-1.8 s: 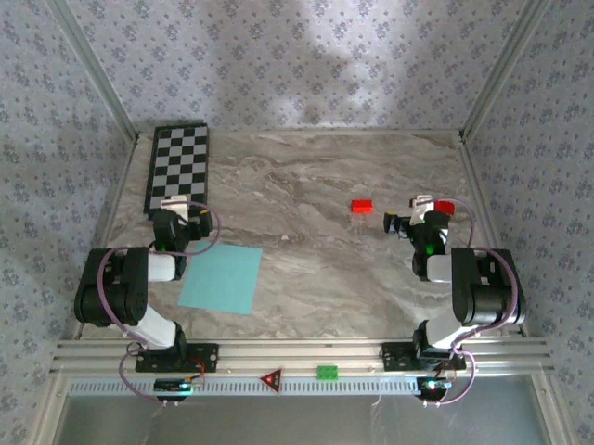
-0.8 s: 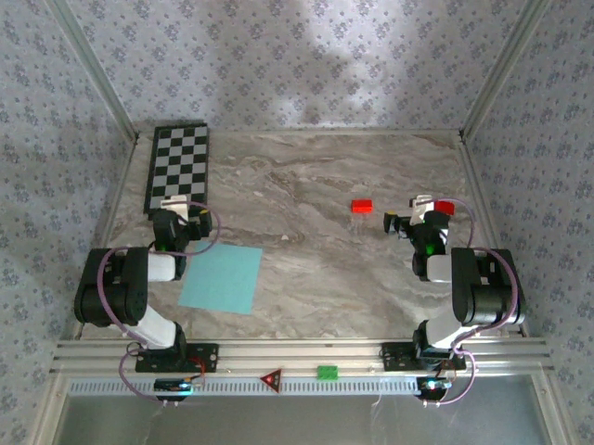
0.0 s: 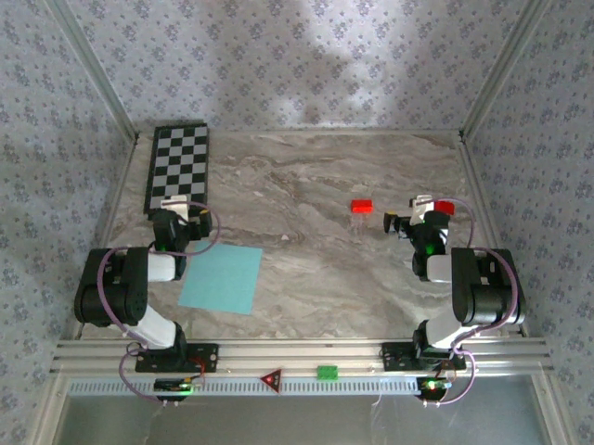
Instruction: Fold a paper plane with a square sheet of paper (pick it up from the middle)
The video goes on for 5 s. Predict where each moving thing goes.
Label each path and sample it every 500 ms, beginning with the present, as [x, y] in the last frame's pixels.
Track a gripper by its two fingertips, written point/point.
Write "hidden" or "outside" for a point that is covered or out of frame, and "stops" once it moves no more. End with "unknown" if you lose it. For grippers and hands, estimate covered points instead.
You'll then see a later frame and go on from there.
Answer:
light blue square paper: [222, 276] [222, 276] [222, 276] [222, 276] [222, 276] [222, 276] [222, 276] [229, 274] [257, 266] [260, 266] [263, 265]
robot's left gripper: [171, 214]/[202, 212] [171, 214]/[202, 212] [171, 214]/[202, 212] [170, 215]/[201, 212] [170, 214]/[201, 212] [165, 223]/[192, 208] [209, 277]/[232, 262] [221, 288]/[243, 270] [248, 276]/[274, 261] [246, 247]/[278, 244] [248, 259]/[279, 263]
robot's right gripper: [392, 212]/[423, 212] [392, 212]/[423, 212] [392, 212]/[423, 212] [392, 212]/[423, 212] [392, 212]/[423, 212] [397, 195]/[426, 203] [365, 218]/[388, 228] [377, 218]/[398, 234] [366, 225]/[383, 240] [355, 232]/[375, 246] [347, 234]/[370, 246]

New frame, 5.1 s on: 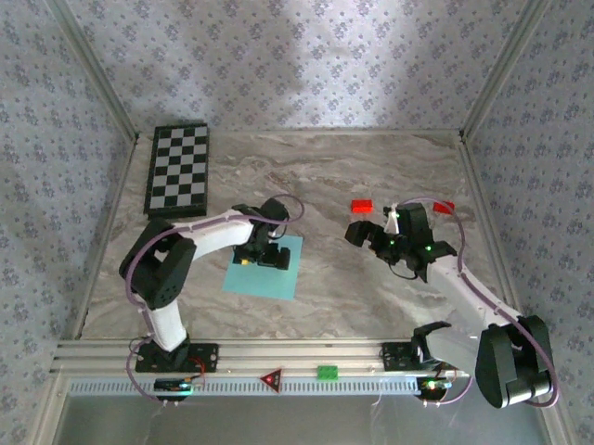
light blue square paper: [264, 265] [274, 266] [277, 266] [277, 266] [278, 266] [281, 266] [285, 265] [293, 261] [305, 256] [312, 260] [309, 264]
robot's left gripper: [248, 262]/[279, 266] [258, 267]/[290, 266] [256, 261]/[288, 261] [260, 260]/[292, 262] [264, 261]/[293, 262] [273, 261]/[288, 262] [279, 258]/[289, 258] [287, 254]/[298, 254] [298, 251]/[307, 249] [305, 255]/[312, 252] [299, 262]/[308, 258]
robot's right gripper: [348, 234]/[370, 247] [353, 235]/[376, 249] [345, 241]/[368, 254] [343, 243]/[367, 256] [344, 243]/[368, 256] [352, 244]/[377, 258] [361, 245]/[386, 262] [366, 241]/[390, 260] [365, 241]/[389, 260] [359, 237]/[381, 255] [347, 240]/[369, 255]

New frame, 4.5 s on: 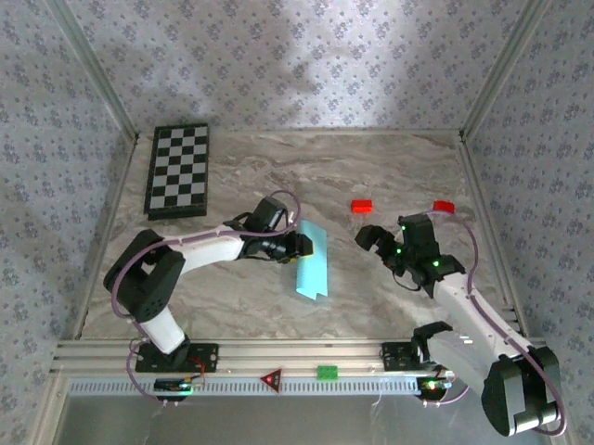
light blue square paper: [312, 260] [309, 264] [305, 265] [302, 265] stops
robot's left gripper: [305, 255]/[312, 252] [299, 262]/[308, 258] [287, 259]/[303, 255] [279, 261]/[294, 258] stops
robot's right gripper: [359, 237]/[381, 255] [347, 239]/[369, 254] [341, 245]/[364, 254] [336, 247]/[357, 257] [333, 250]/[354, 259] [332, 252]/[353, 261] [331, 251]/[352, 261] [331, 253]/[351, 262] [327, 259]/[347, 267] [325, 262]/[338, 267] [316, 268]/[317, 268]

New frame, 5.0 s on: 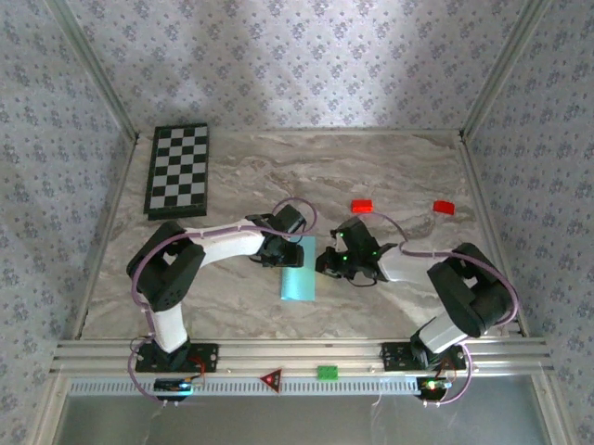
light blue square paper: [299, 268] [299, 268] [299, 268] [305, 270] [316, 269] stops
robot's left gripper: [278, 262]/[296, 262] [278, 262]/[296, 262] [278, 262]/[296, 263] [282, 258]/[301, 258] [258, 238]/[286, 234] [275, 242]/[287, 239] [287, 245]/[298, 241] [300, 247]/[305, 246] [312, 252]/[312, 252] [308, 260]/[309, 260] [300, 268]/[301, 268]

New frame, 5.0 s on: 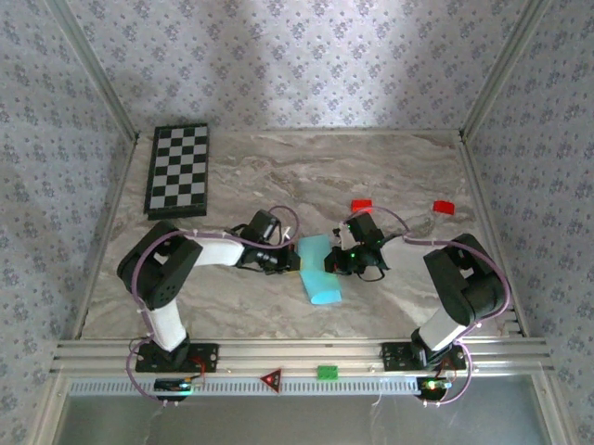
robot's left gripper: [300, 268]/[301, 268] [306, 256]/[307, 256] [302, 259]/[302, 259] [307, 254]/[307, 254] [301, 249]/[301, 249] [293, 236]/[293, 235] [290, 230]/[290, 230] [290, 245]/[291, 245] [301, 248]/[301, 248] [316, 259]/[316, 259] [309, 272]/[309, 272]

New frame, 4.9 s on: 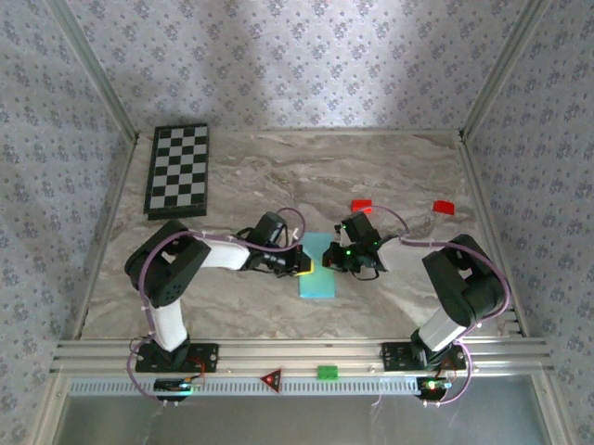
robot's left gripper: [312, 269]/[312, 269] [303, 276]/[303, 276] [307, 276]/[307, 276] [300, 288]/[300, 288] [309, 274]/[309, 274] [304, 290]/[304, 290] [300, 301]/[300, 301] [307, 273]/[307, 273] [307, 288]/[307, 288] [300, 286]/[300, 286] [307, 261]/[307, 261]

